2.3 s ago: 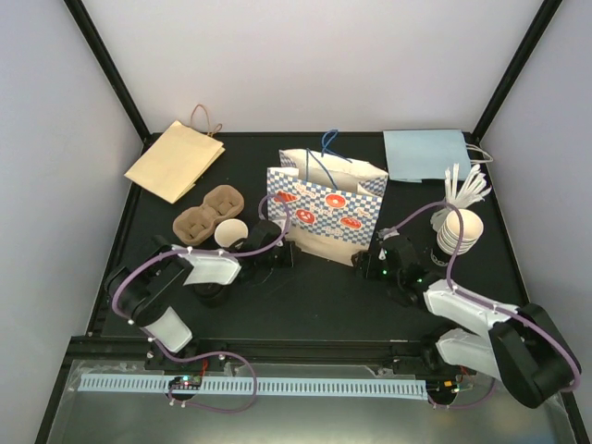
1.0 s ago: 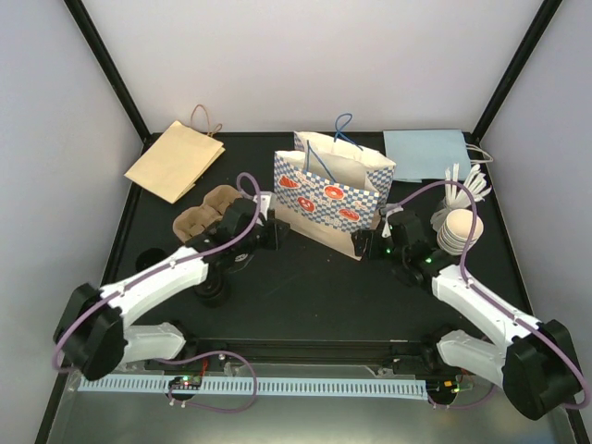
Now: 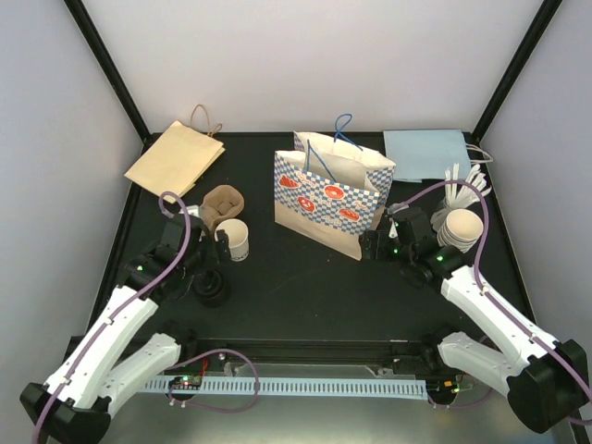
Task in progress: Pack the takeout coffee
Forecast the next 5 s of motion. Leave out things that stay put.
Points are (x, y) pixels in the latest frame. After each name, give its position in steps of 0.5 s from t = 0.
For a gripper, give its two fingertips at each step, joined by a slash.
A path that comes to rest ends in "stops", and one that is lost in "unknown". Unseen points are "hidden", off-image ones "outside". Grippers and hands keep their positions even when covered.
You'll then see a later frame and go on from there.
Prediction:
robot's left gripper: (191, 244)/(227, 237) (162, 252)/(195, 237) (149, 254)/(176, 240) (157, 254)/(170, 246) (159, 255)/(170, 249) (164, 256)/(173, 251) (166, 255)/(170, 253) (166, 256)/(171, 253) (168, 255)/(169, 255) (166, 255)/(166, 255) (163, 253)/(164, 253)
robot's right gripper: (360, 239)/(392, 240) (357, 238)/(389, 241) (354, 252)/(384, 254) stops

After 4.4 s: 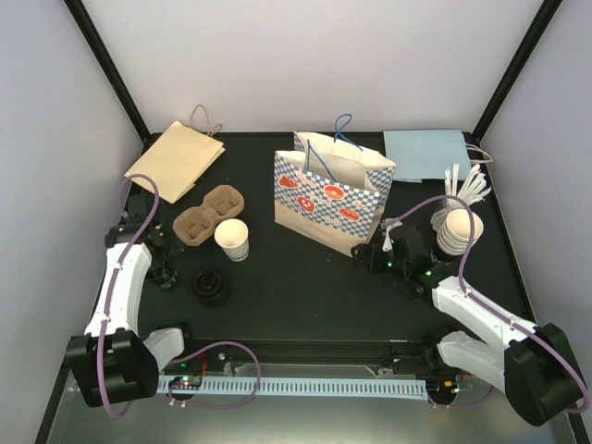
black printed paper cup: (158, 267) (162, 267) (167, 265) (170, 259) (174, 250) (180, 237) (186, 225) (220, 219) (267, 233) (293, 257) (300, 263)
stack of black paper cups: (161, 271) (167, 269) (172, 267) (176, 261) (177, 258) (181, 256) (184, 254) (186, 253) (186, 253) hidden hidden
robot's left gripper: (167, 256)/(168, 255) (163, 253)/(164, 253) (172, 253)/(172, 253) (169, 244)/(169, 244) (170, 236)/(170, 235) (177, 228)/(178, 228) (178, 216)/(178, 216) (210, 206)/(211, 206) (265, 225)/(266, 225) (293, 257)/(293, 258) (311, 269)/(312, 270)
robot's right gripper: (352, 250)/(381, 251) (352, 250)/(381, 251) (351, 251)/(380, 251) (351, 251)/(380, 252) (351, 251)/(380, 251) (351, 251)/(380, 251) (351, 251)/(380, 251) (351, 251)/(380, 251) (353, 247)/(382, 248) (371, 233)/(403, 237) (385, 234)/(420, 242)

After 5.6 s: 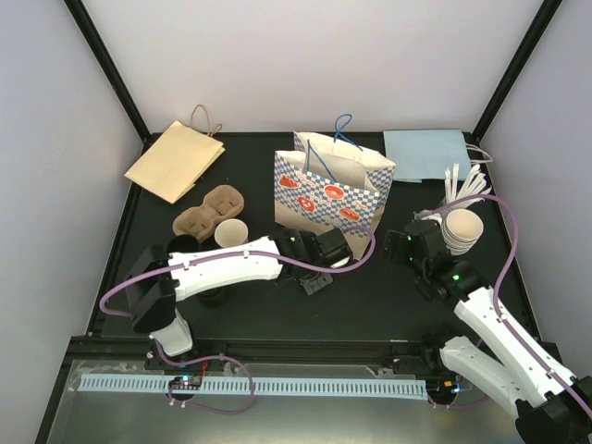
robot's left gripper: (317, 272)/(317, 273) (319, 273)/(320, 274) (315, 263)/(329, 285) (307, 243)/(332, 275) (271, 232)/(302, 252) (263, 227)/(294, 245) (266, 232)/(296, 251) (270, 234)/(298, 253) (262, 234)/(292, 252) (233, 232)/(267, 240) (214, 238)/(250, 239)
robot's right gripper: (387, 235)/(422, 244) (387, 235)/(422, 244) (386, 235)/(421, 243) (387, 223)/(423, 232) (399, 214)/(437, 226) (408, 213)/(448, 225) (423, 204)/(462, 218) (445, 190)/(473, 209) (442, 190)/(470, 207) (416, 203)/(446, 215) (389, 212)/(421, 219)

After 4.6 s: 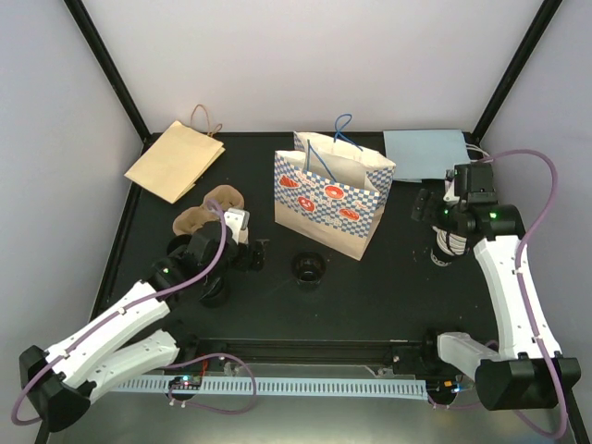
robot's left gripper: (234, 234)/(268, 242) (208, 244)/(245, 242) (194, 266)/(230, 256) (188, 272)/(224, 259) (192, 284)/(225, 271) (191, 290)/(225, 276) (192, 290)/(223, 277) (196, 290)/(222, 279) (194, 290)/(221, 279) stops
robot's right gripper: (413, 206)/(444, 217) (380, 216)/(412, 220) (362, 233)/(393, 232) (360, 245)/(389, 242) (361, 241)/(388, 236) stops

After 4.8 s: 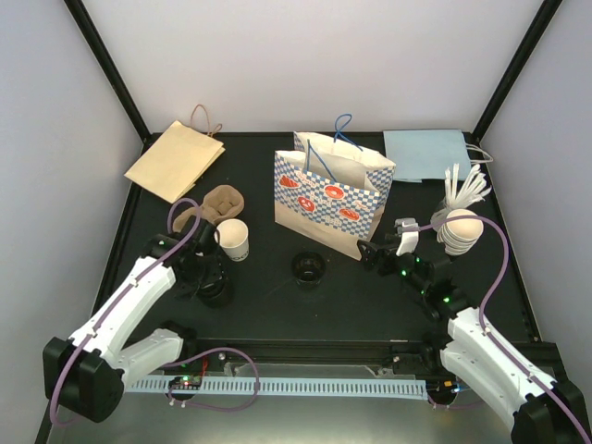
robot's right gripper: (358, 242)/(385, 237) (357, 242)/(384, 237) (357, 242)/(384, 237) (357, 243)/(383, 237) (315, 268)/(338, 247) (286, 251)/(311, 229) (249, 272)/(266, 254) (242, 276)/(242, 276) (239, 280)/(239, 280) stops

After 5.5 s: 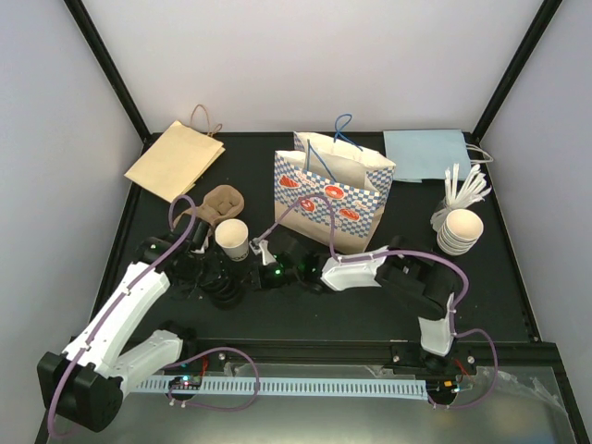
black plastic lid: (215, 277) (224, 263) (260, 261) (298, 265) (308, 266) stops
robot's left gripper: (201, 283)/(227, 274) (201, 270)/(228, 263) (243, 261)/(270, 264) (280, 259)/(304, 272) (288, 255)/(310, 271) (290, 254)/(311, 271) (292, 253)/(313, 271) (295, 253)/(315, 272) stops
robot's right gripper: (238, 282)/(238, 282) (248, 261)/(249, 260) (293, 238)/(300, 235) (327, 261)/(355, 248) (340, 257)/(370, 246) (340, 251)/(372, 241) (340, 251)/(371, 241) (340, 252)/(371, 241) (339, 252)/(370, 242) (339, 253)/(370, 242) (333, 262)/(362, 251)

